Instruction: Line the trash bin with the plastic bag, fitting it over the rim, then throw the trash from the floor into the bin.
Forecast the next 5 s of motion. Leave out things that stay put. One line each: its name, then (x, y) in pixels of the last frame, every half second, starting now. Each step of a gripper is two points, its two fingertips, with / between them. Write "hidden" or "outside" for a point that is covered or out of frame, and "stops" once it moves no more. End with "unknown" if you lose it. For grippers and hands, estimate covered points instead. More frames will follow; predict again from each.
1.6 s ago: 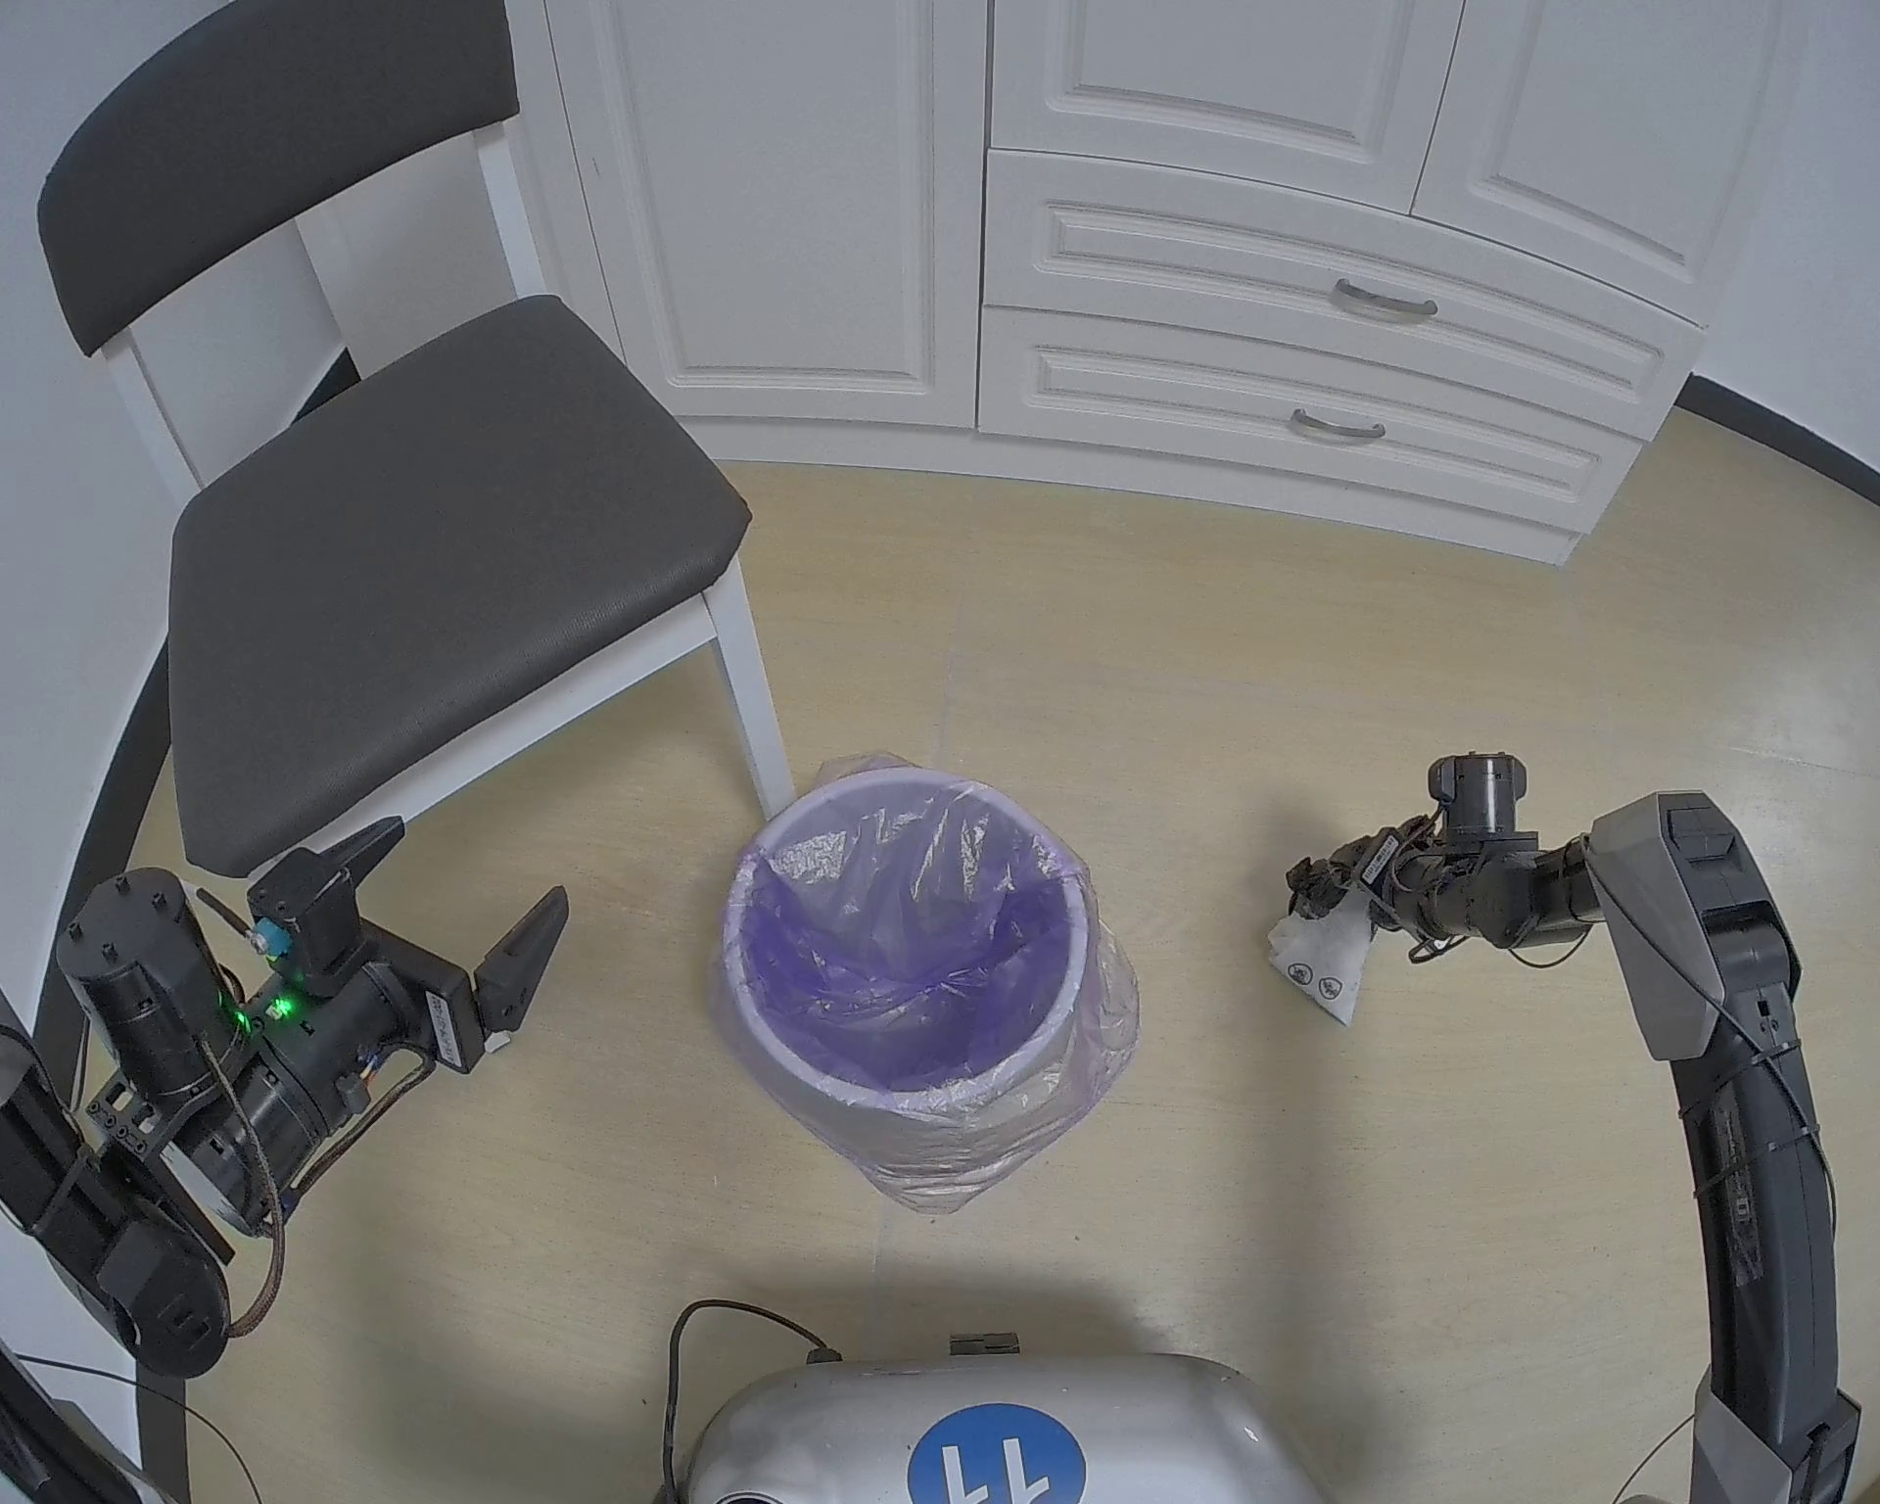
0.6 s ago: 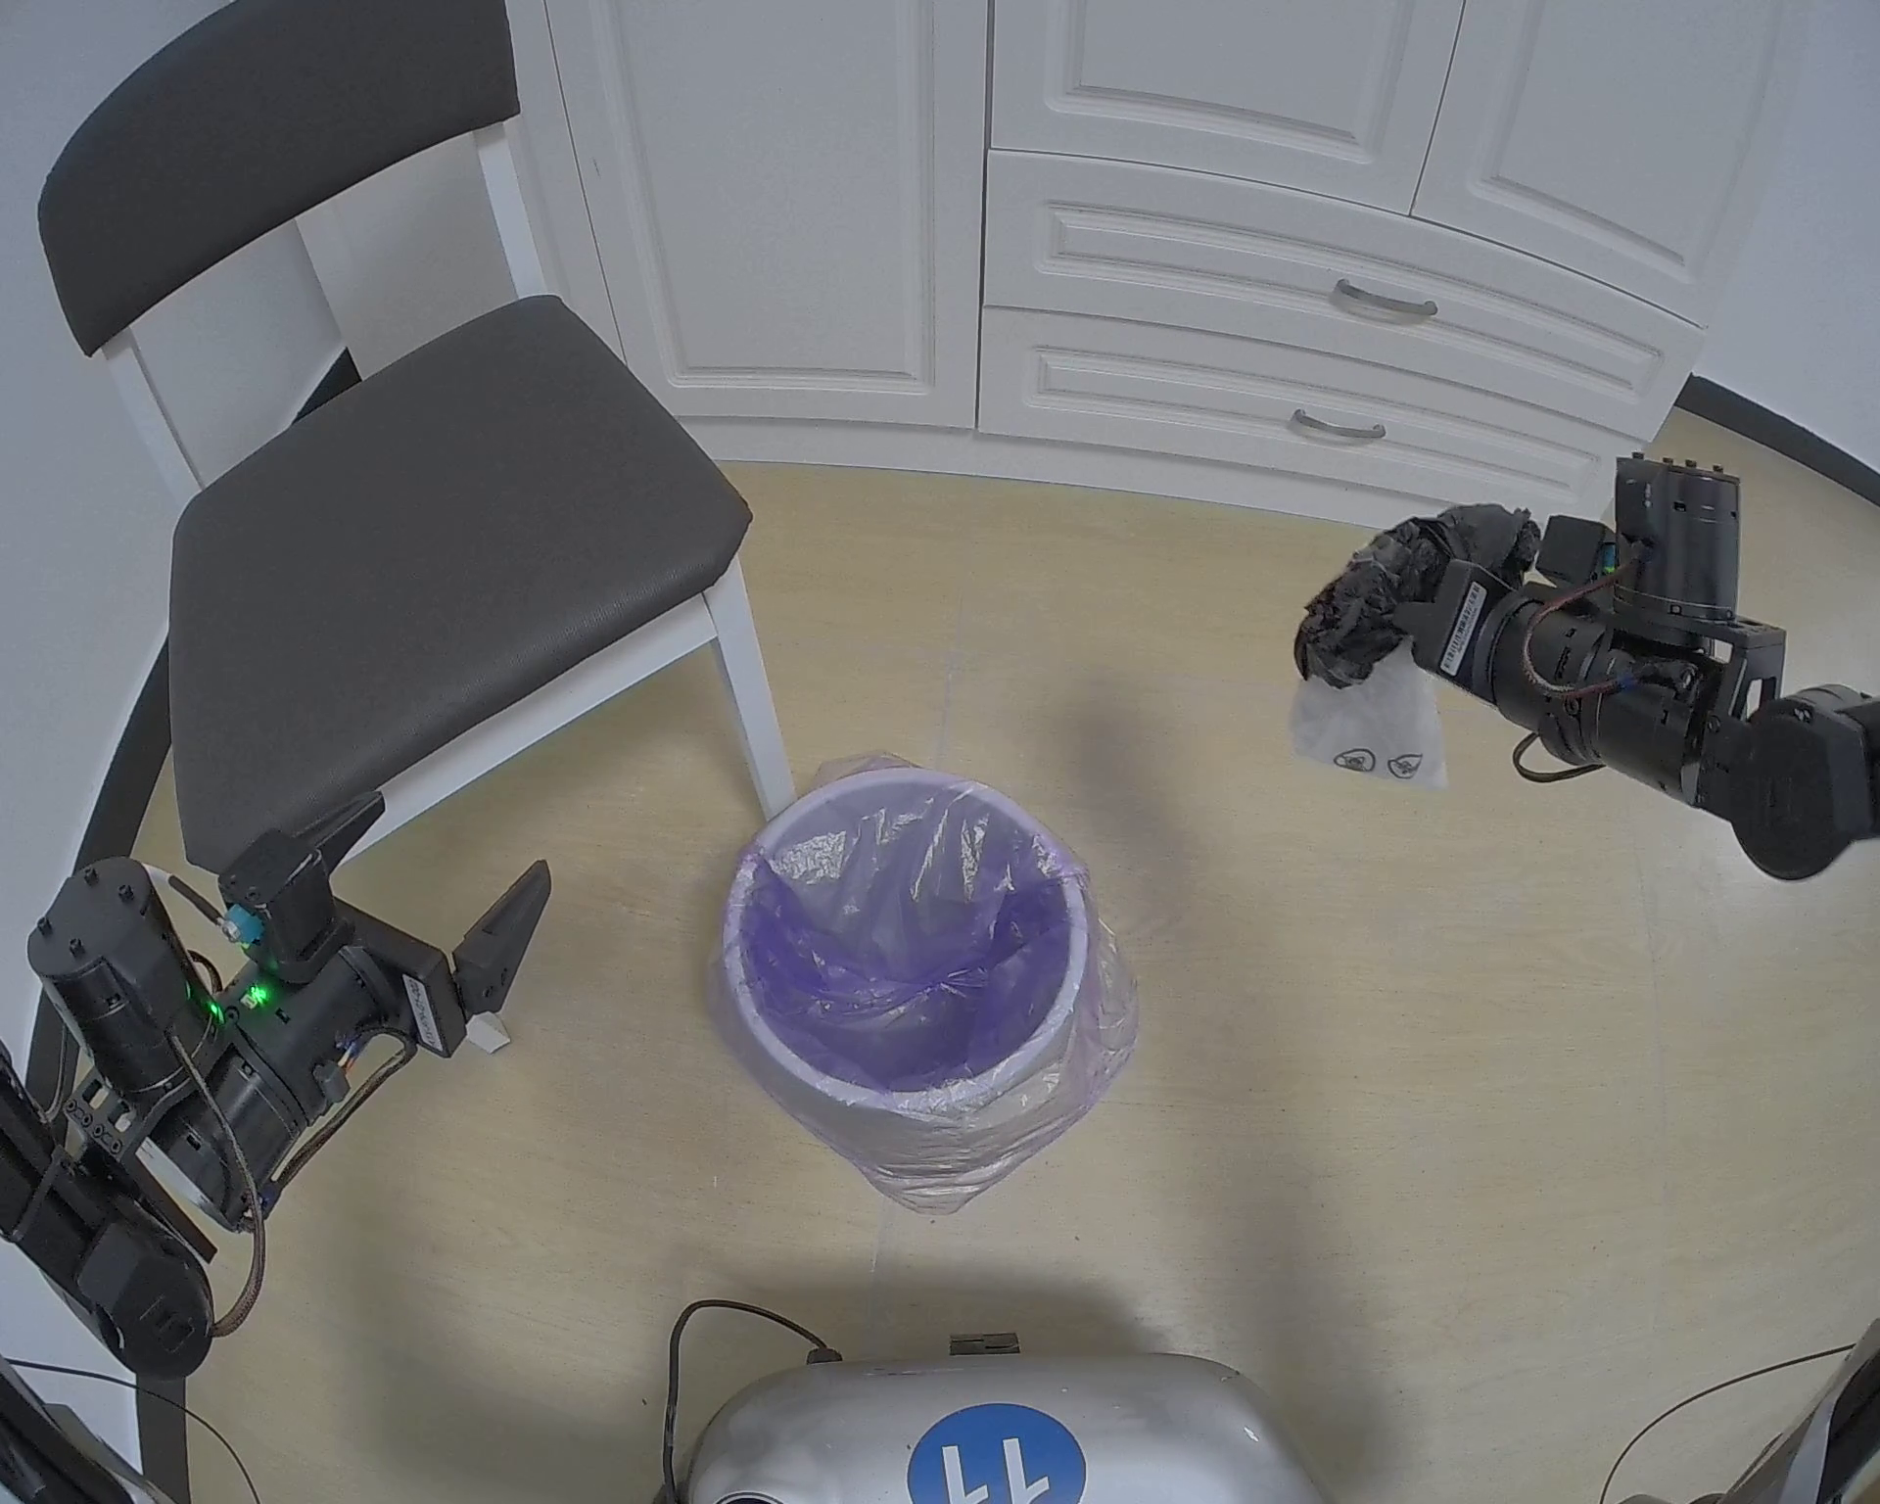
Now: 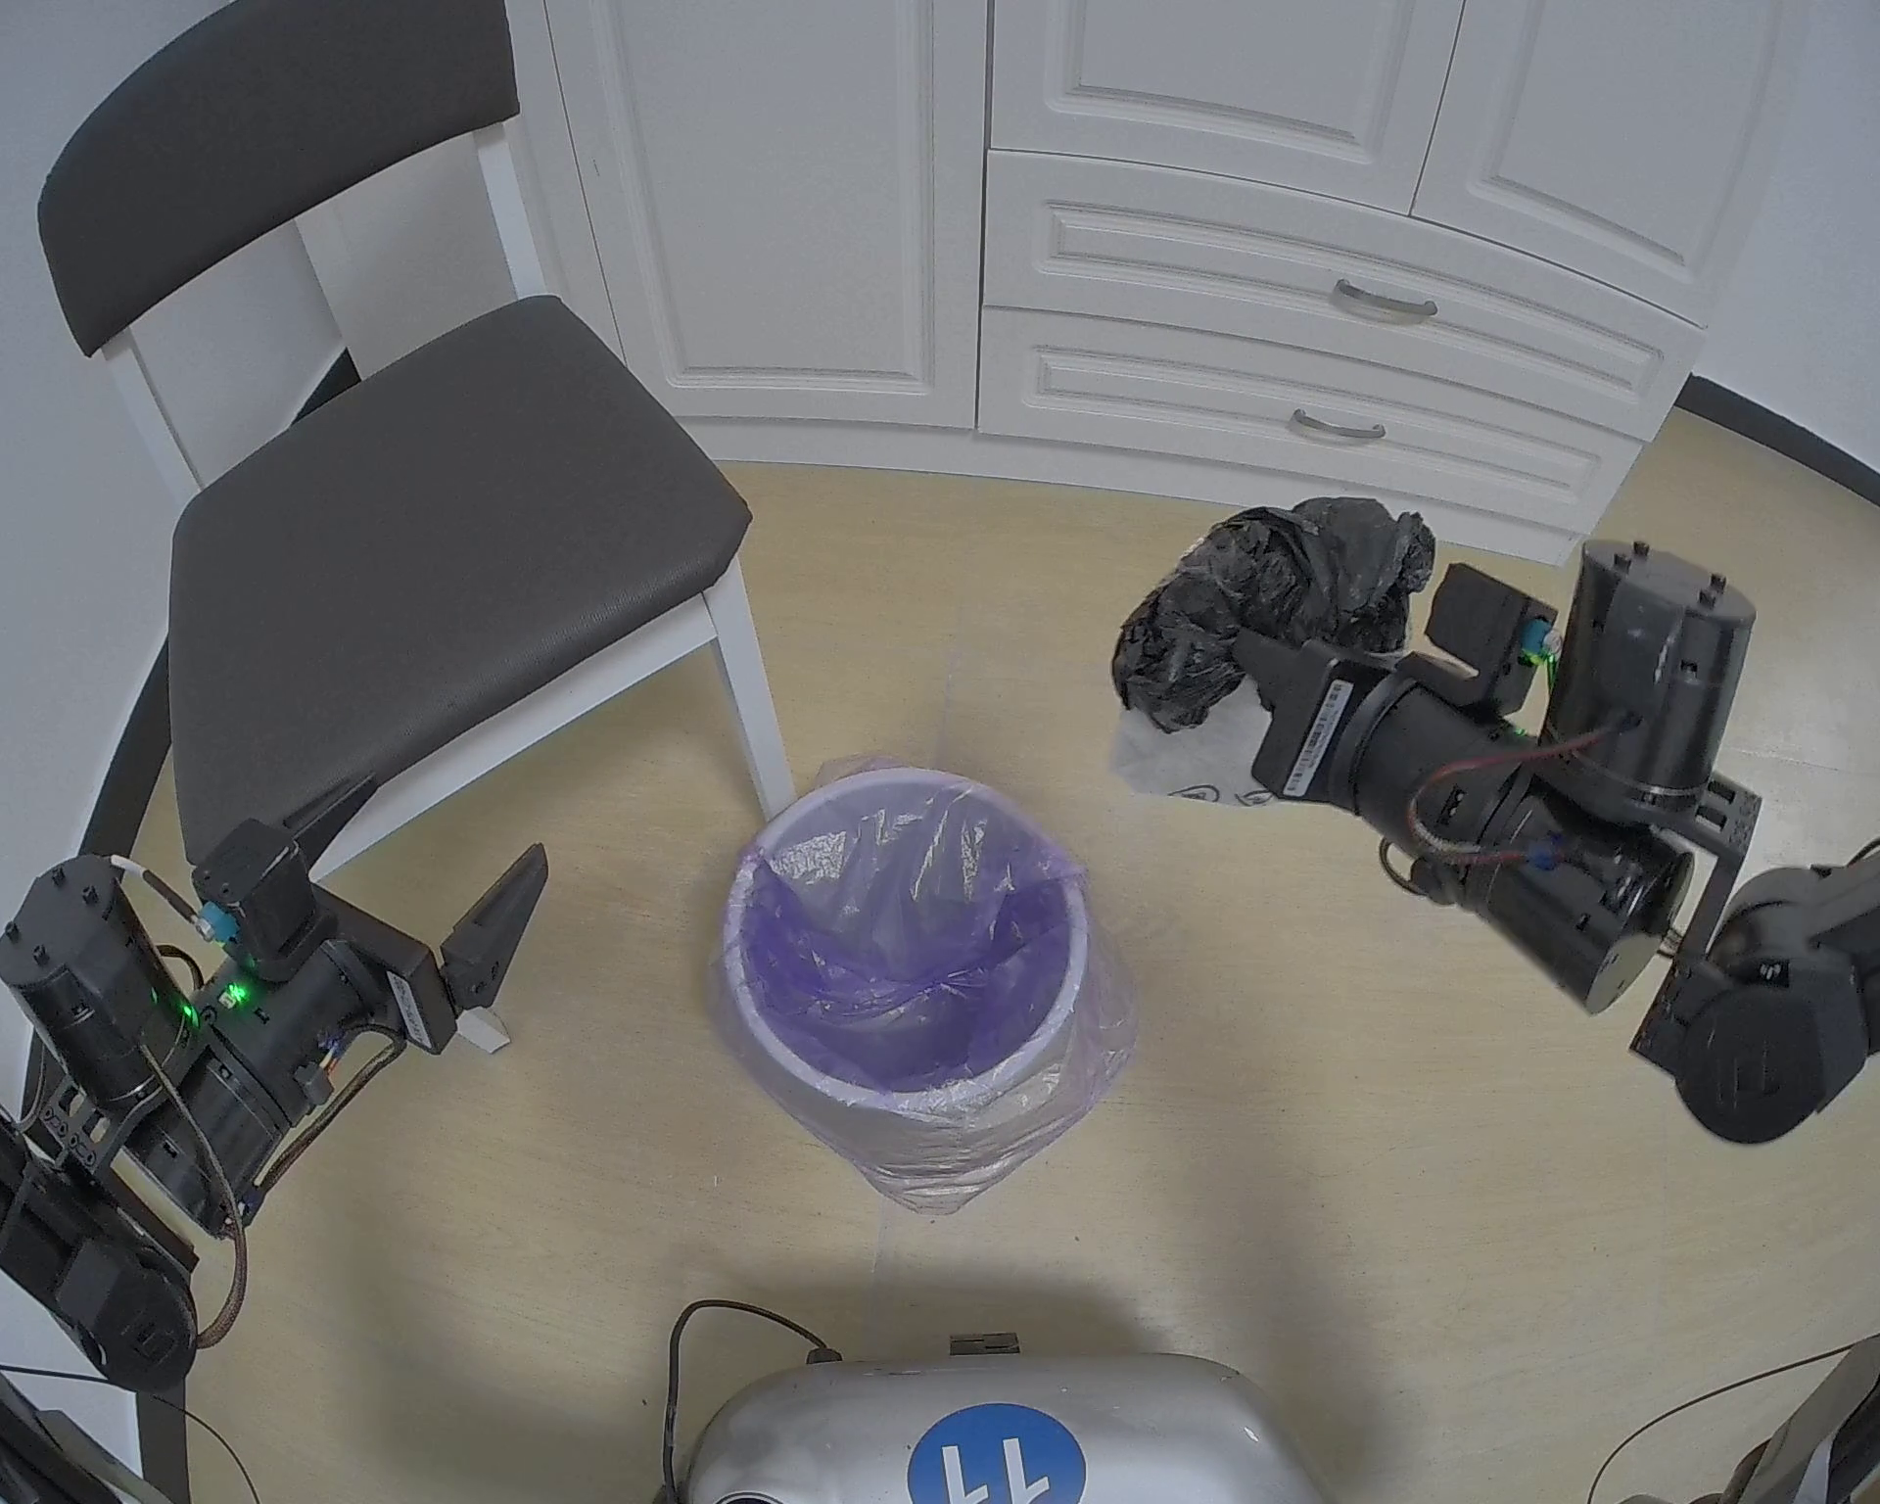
crumpled black plastic bag: (1269, 608) (1124, 708) (978, 808) (1005, 800) (1057, 737) (968, 776) (899, 820) (915, 878) (931, 937) (933, 940) (946, 867)
white printed wrapper: (1202, 740) (1057, 815) (913, 890) (948, 929) (1014, 911) (948, 916) (899, 928) (912, 974) (926, 1019) hidden (890, 917)
robot's left gripper: (370, 784)/(532, 854) (328, 733)/(500, 807) (279, 652)/(464, 748) (220, 610)/(406, 704) (176, 580)/(359, 669) (149, 549)/(328, 627) (128, 568)/(305, 630) (116, 568)/(290, 620) (119, 572)/(293, 625) stops
robot's right gripper: (1243, 645)/(1252, 647) (1051, 686)/(1062, 687) (941, 845)/(954, 842) (973, 886)/(986, 883) (1039, 794)/(1052, 793) (942, 747)/(953, 753) (913, 824)/(922, 829) (908, 895)/(915, 899) (922, 954)/(930, 956) (919, 987)/(927, 989) (925, 861)/(933, 864)

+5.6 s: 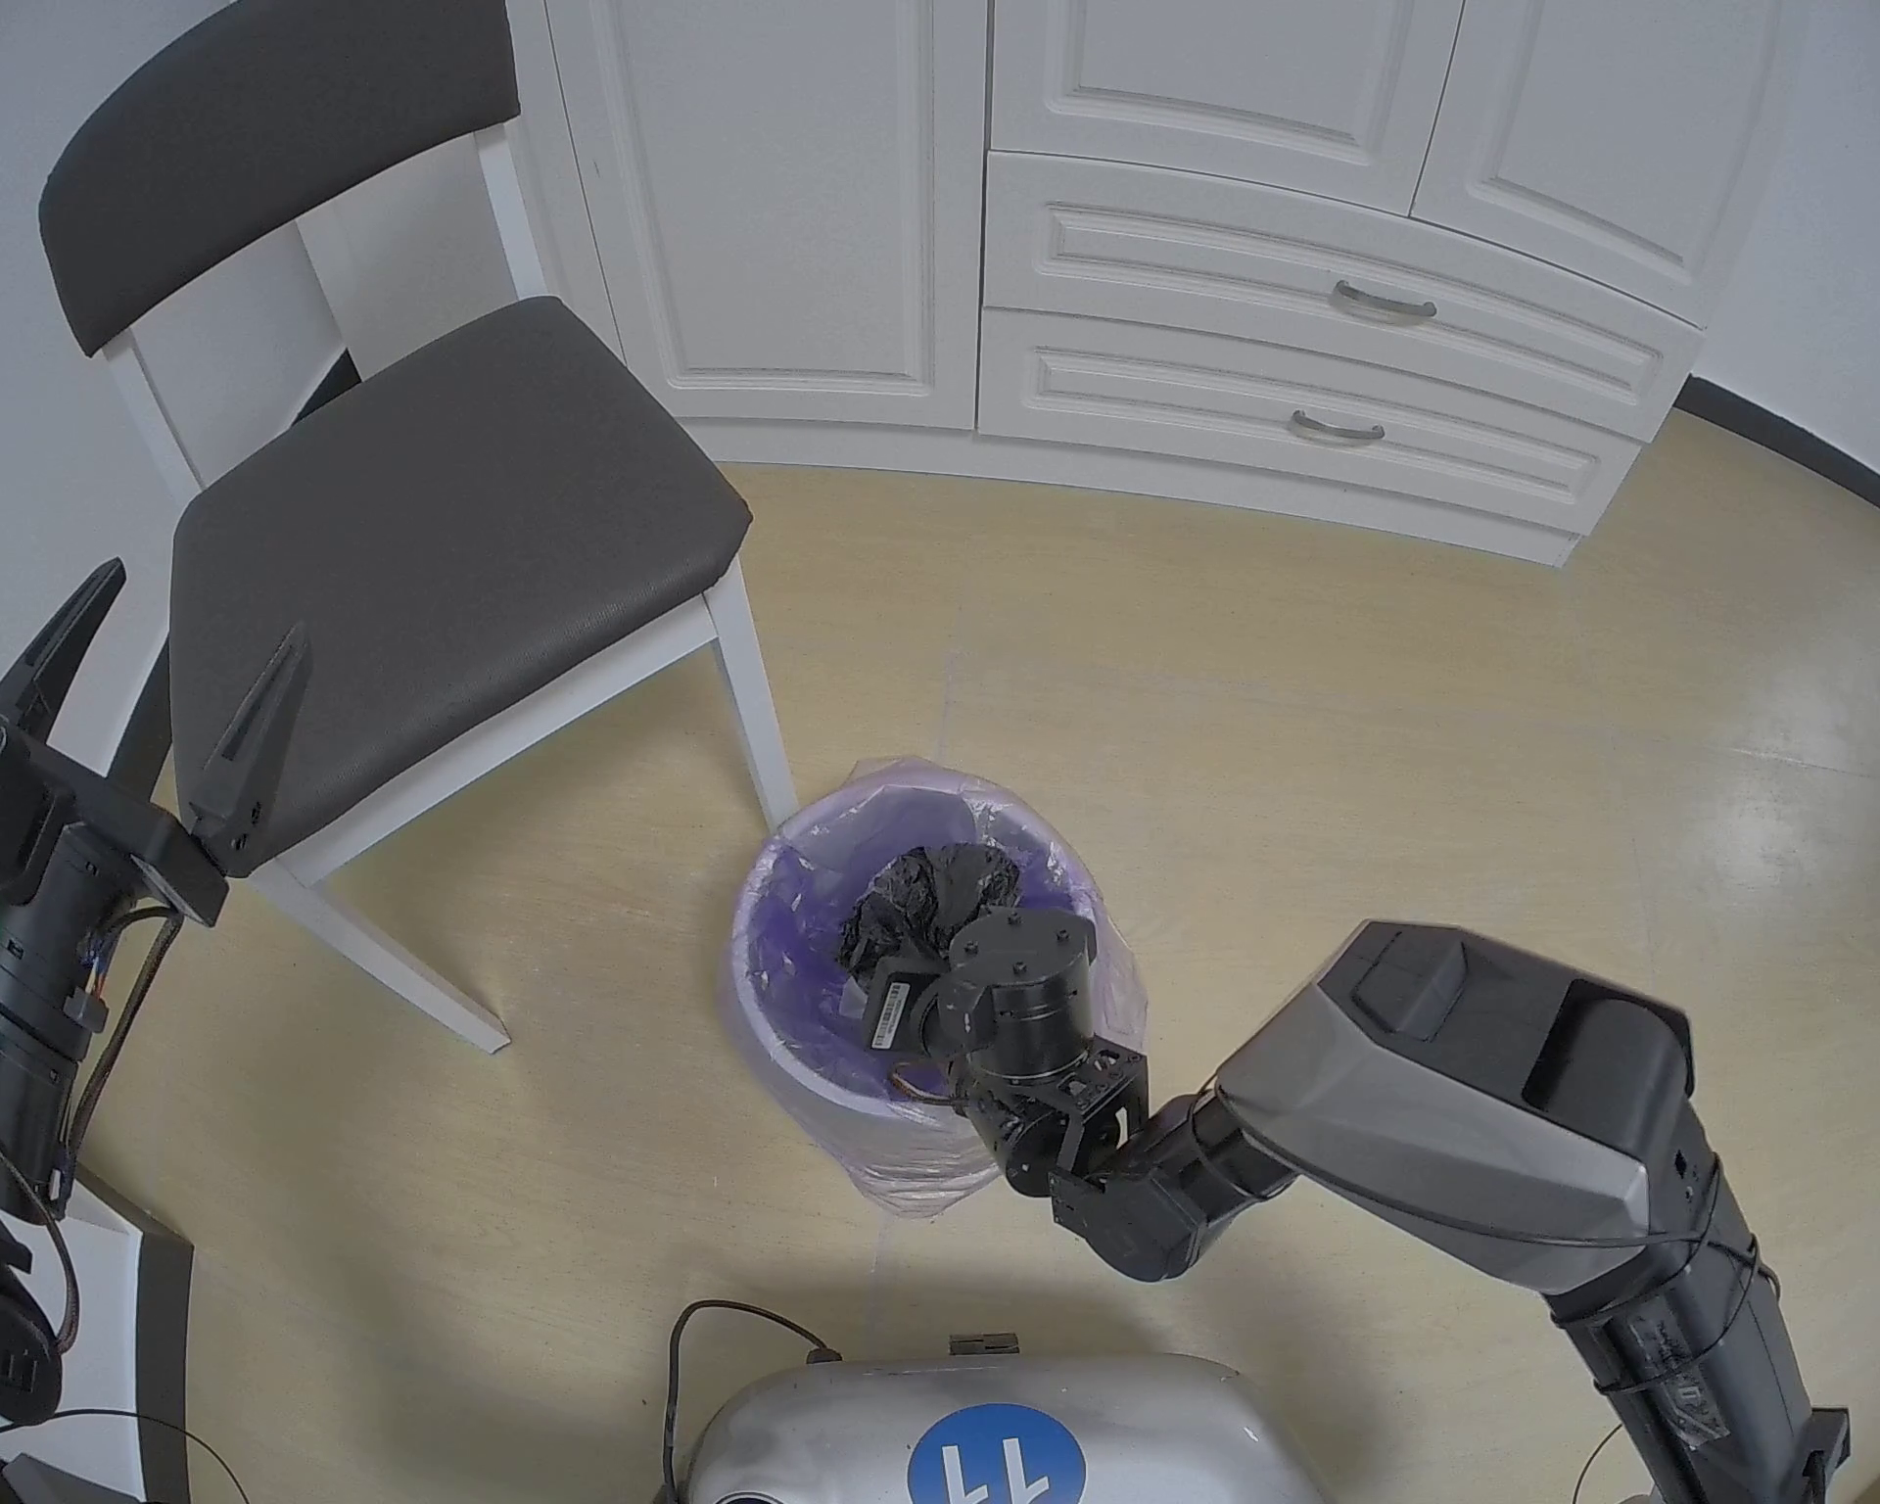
crumpled black plastic bag: (931, 914) (920, 904) (901, 901) (927, 819) (990, 702) (983, 722) (976, 760) (946, 847) (930, 895) (938, 895) (950, 890)
white printed wrapper: (902, 987) (884, 992) (854, 989) (860, 894) (907, 776) (905, 801) (905, 848) (891, 945) (884, 996) (893, 994) (903, 988)
robot's left gripper: (117, 576)/(294, 637) (118, 582)/(295, 645) (124, 594)/(303, 666) (124, 595)/(303, 666) (120, 592)/(299, 663) (119, 591)/(298, 662) (377, 870)/(549, 991) (548, 1018)/(681, 1108) (570, 932)/(688, 986) (625, 930)/(738, 957) (642, 921)/(752, 944)
robot's right gripper: (913, 940)/(922, 941) (930, 913)/(939, 913) (876, 931)/(884, 933) (896, 874)/(905, 877) (974, 713)/(982, 717) (956, 751)/(964, 754) (964, 772)/(973, 774) (923, 889)/(932, 890) (906, 942)/(915, 943) (926, 926)/(935, 927) (935, 921)/(944, 922)

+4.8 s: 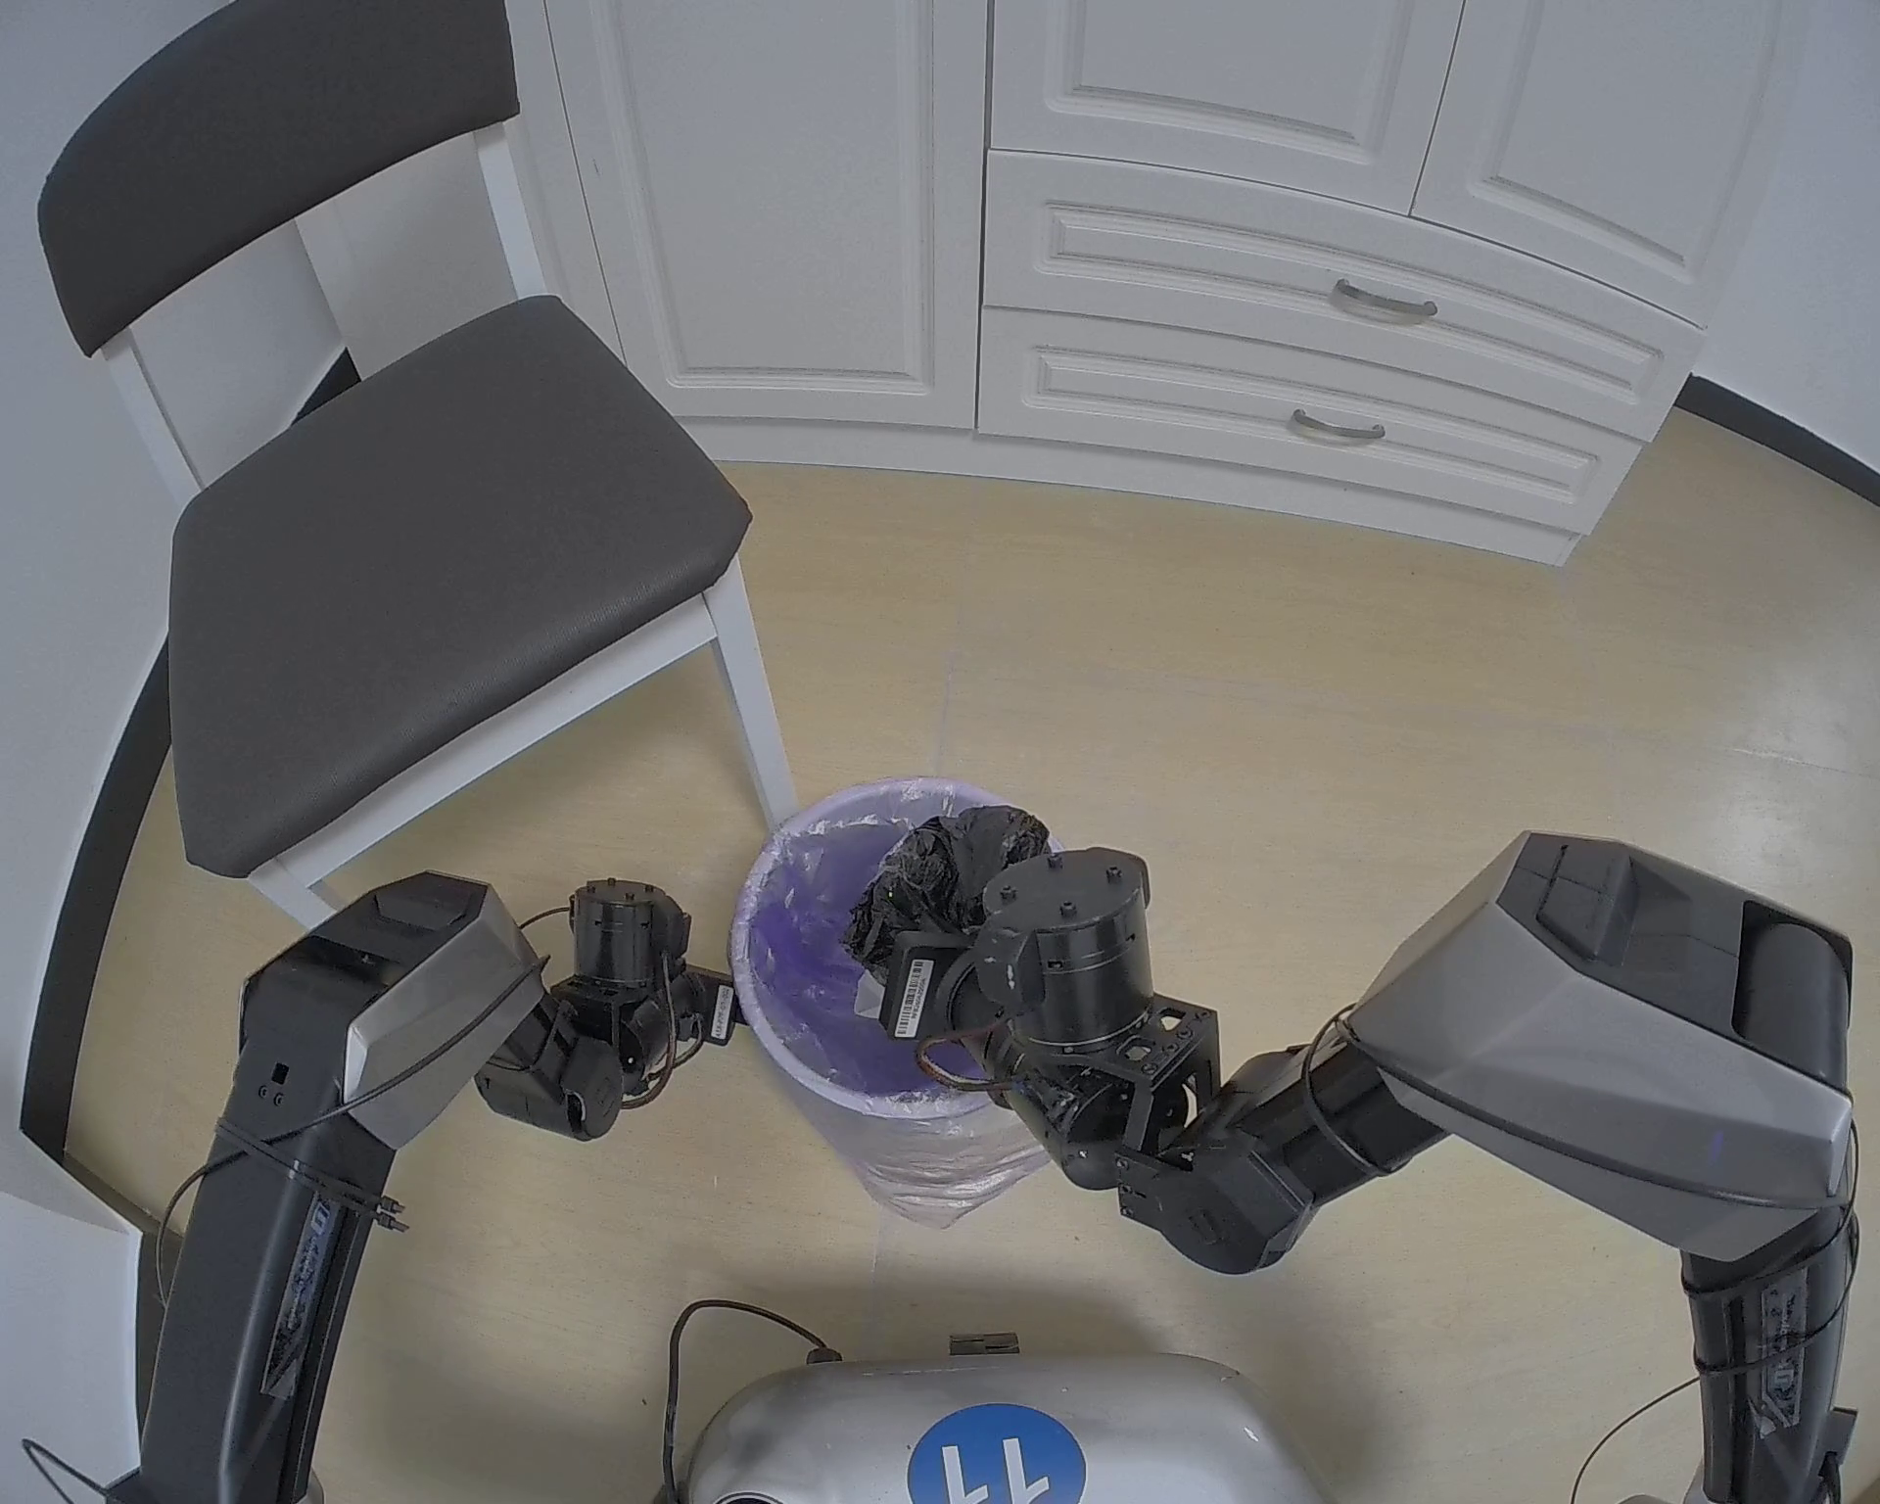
crumpled black plastic bag: (949, 890) (952, 890) (943, 901) (935, 927) (936, 934) (937, 921) (953, 919) (907, 936) (873, 945) stops
white printed wrapper: (902, 987) (905, 990) (903, 998) (893, 1015) (895, 1020) (903, 1008) (920, 1009) (914, 1029) stops
robot's right gripper: (934, 922)/(943, 922) (937, 922)/(946, 922) (918, 905)/(927, 906) (918, 962)/(926, 962) (921, 964)/(929, 965) (924, 957)/(932, 958) (877, 945)/(965, 949) (827, 974)/(973, 970) (821, 942)/(974, 921) (1028, 858)/(1178, 841) (1133, 867)/(1277, 838)

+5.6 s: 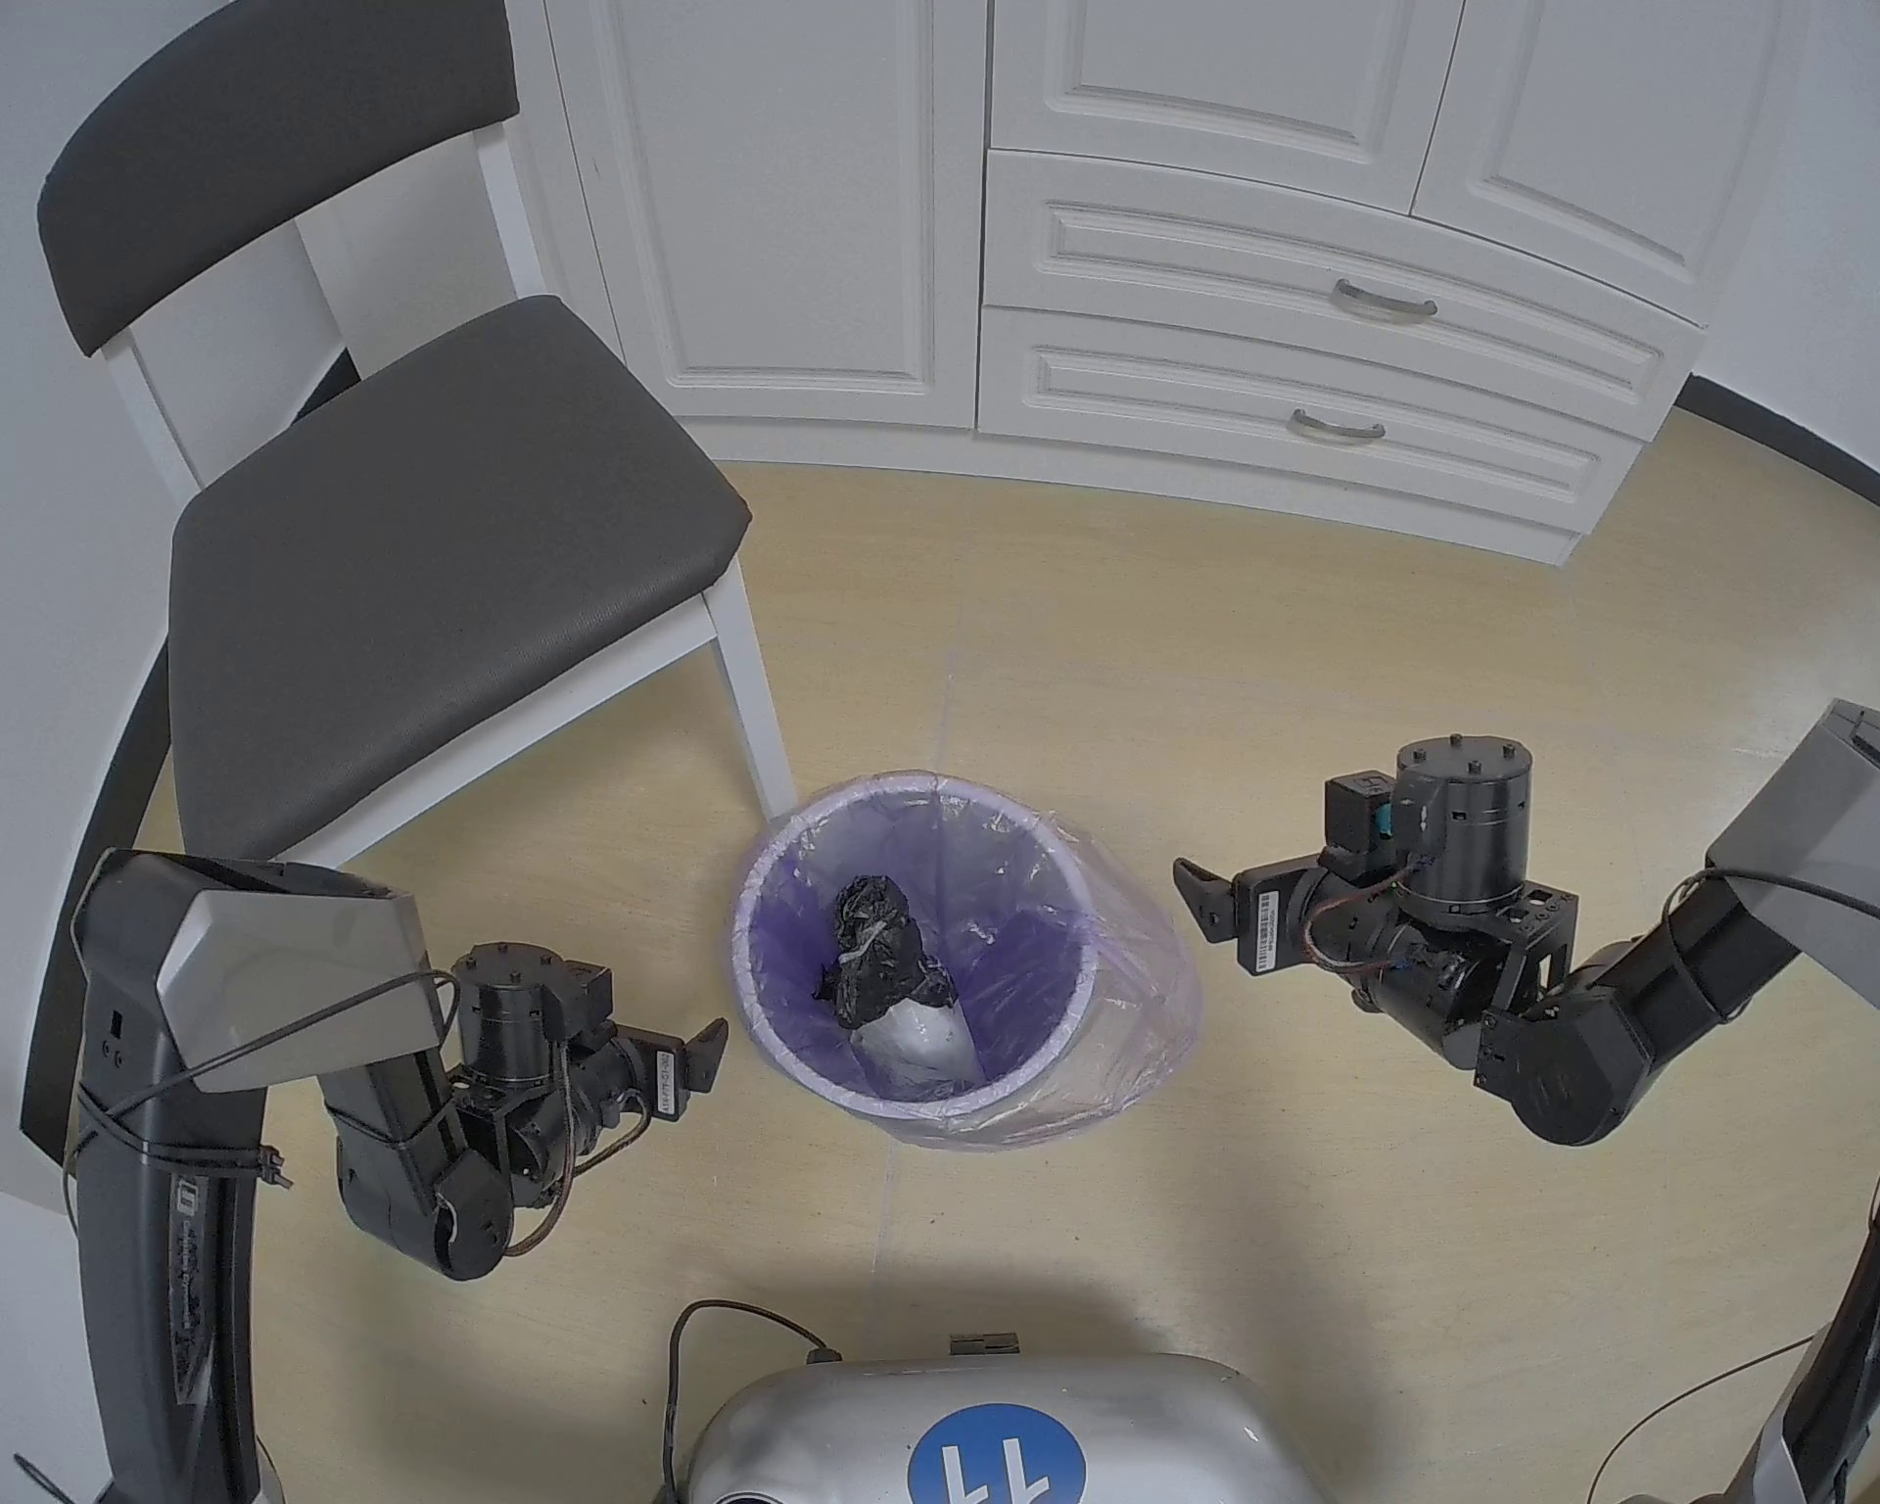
robot's left gripper: (590, 1000)/(715, 1026) (549, 1013)/(691, 1046) (423, 939)/(576, 960) (286, 885)/(440, 908) (30, 646)/(161, 602) outside outside outside outside outside outside
robot's right gripper: (1186, 870)/(1328, 838) (1310, 957)/(1448, 921) (1491, 1004)/(1624, 985) (1615, 798)/(1745, 798) (1771, 498)/outside outside outside outside stops

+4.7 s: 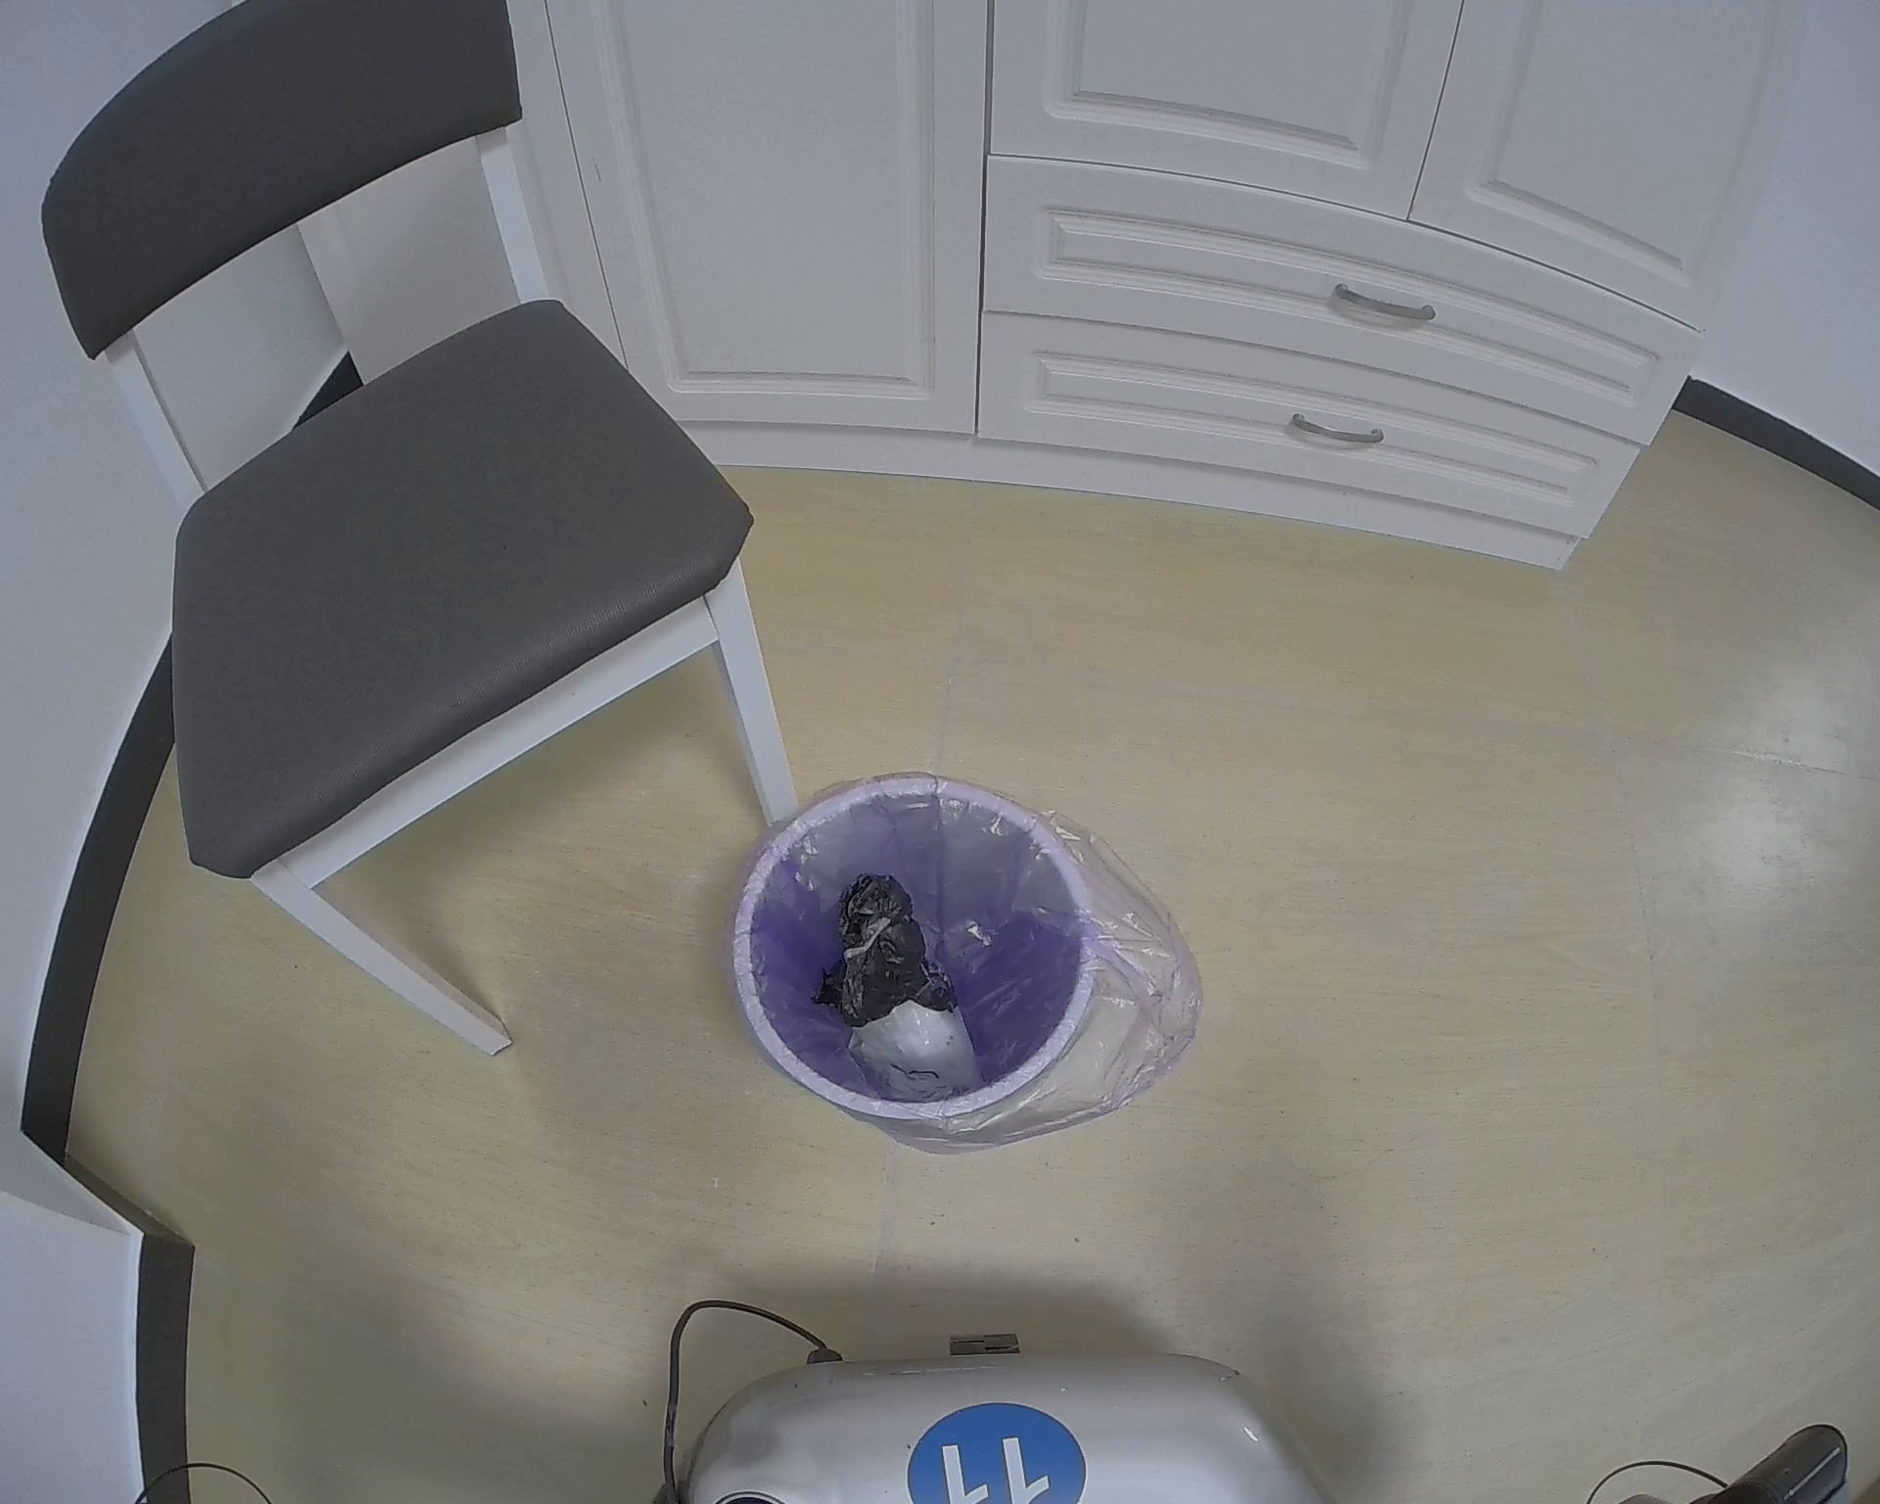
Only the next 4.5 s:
robot's left gripper: outside outside (61, 1257)/(181, 1300) (71, 1264)/(193, 1310) (74, 1263)/(200, 1315) stops
robot's right gripper: outside outside outside outside (1803, 1225)/outside (1773, 1255)/(1878, 1181) (1770, 1259)/(1876, 1181) (1745, 1286)/(1849, 1211) stops

